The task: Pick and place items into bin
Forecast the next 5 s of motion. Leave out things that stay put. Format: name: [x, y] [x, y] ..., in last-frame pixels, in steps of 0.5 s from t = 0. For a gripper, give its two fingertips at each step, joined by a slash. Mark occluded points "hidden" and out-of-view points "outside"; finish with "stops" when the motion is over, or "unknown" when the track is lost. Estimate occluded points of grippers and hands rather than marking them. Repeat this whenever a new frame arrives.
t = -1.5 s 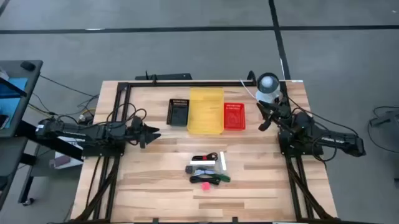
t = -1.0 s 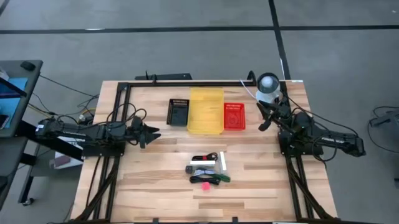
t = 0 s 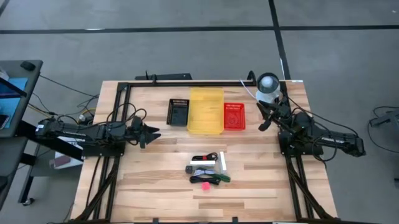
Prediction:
robot's right gripper: [257, 103]/[258, 101] [257, 103]/[258, 101] [257, 102]/[259, 100] [257, 102]/[259, 100] [260, 100]/[261, 98] [258, 108]/[259, 106] [256, 113]/[257, 106] [249, 100]/[252, 94] [253, 105]/[257, 101] [246, 124]/[251, 121] [241, 140]/[246, 138]

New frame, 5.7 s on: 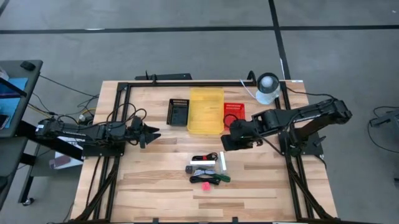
robot's right gripper: [229, 150]/[234, 149] [222, 158]/[228, 157] [226, 158]/[232, 156] [223, 157]/[229, 154] [219, 162]/[225, 159] [219, 162]/[228, 158] [218, 160]/[227, 156] [218, 160]/[227, 156] [218, 159]/[227, 155] [218, 160]/[227, 155] [219, 162]/[227, 158]

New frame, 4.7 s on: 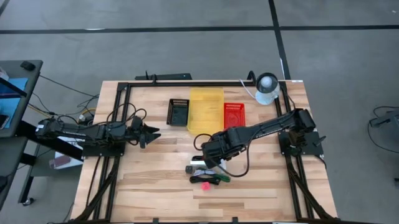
small white box with label: [223, 162] [223, 162] [223, 162] [223, 162] [223, 163] [224, 163] [225, 160] [227, 155] [228, 150] [228, 136] [229, 122]
robot's right gripper: [218, 160]/[227, 156] [219, 163]/[227, 159] [219, 163]/[227, 159] [221, 162]/[226, 159] [221, 162]/[225, 160] [222, 162]/[225, 160] [222, 162]/[225, 160] [226, 161]/[229, 159] [229, 150]/[231, 149] [224, 135]/[227, 134] [226, 119]/[229, 118]

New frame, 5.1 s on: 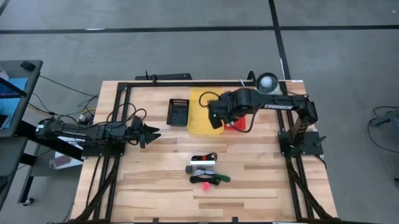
small white box with label: [229, 119] [231, 110] [236, 113] [239, 115] [236, 116] stops
robot's right gripper: [227, 116]/[230, 115] [230, 106]/[232, 106] [236, 108]/[238, 107] [239, 111]/[241, 110] [234, 112]/[237, 111] [234, 111]/[237, 110] [234, 110]/[237, 110] [234, 110]/[236, 110] [233, 110]/[236, 110] [232, 111]/[238, 110] [232, 110]/[239, 108]

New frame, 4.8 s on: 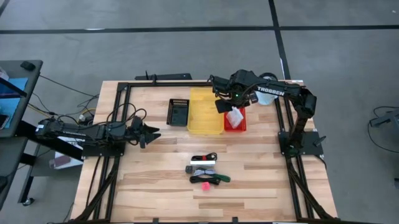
robot's right gripper: [232, 110]/[239, 108] [233, 109]/[239, 107] [235, 120]/[241, 115] [231, 139]/[234, 132] [214, 152]/[215, 146] [212, 156]/[213, 150] [207, 159]/[208, 152] [203, 164]/[204, 158] stops

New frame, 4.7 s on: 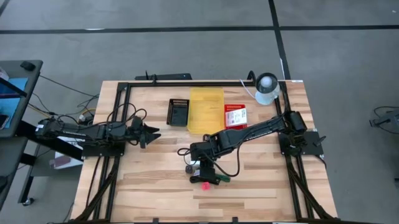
robot's right gripper: [201, 164]/[202, 158] [202, 165]/[202, 159] [201, 166]/[202, 159] [202, 166]/[203, 158] [203, 167]/[203, 160] [203, 164]/[203, 162] [203, 164]/[203, 162] [204, 163]/[205, 161] [206, 159]/[206, 157] [216, 139]/[218, 137] [217, 121]/[219, 120]

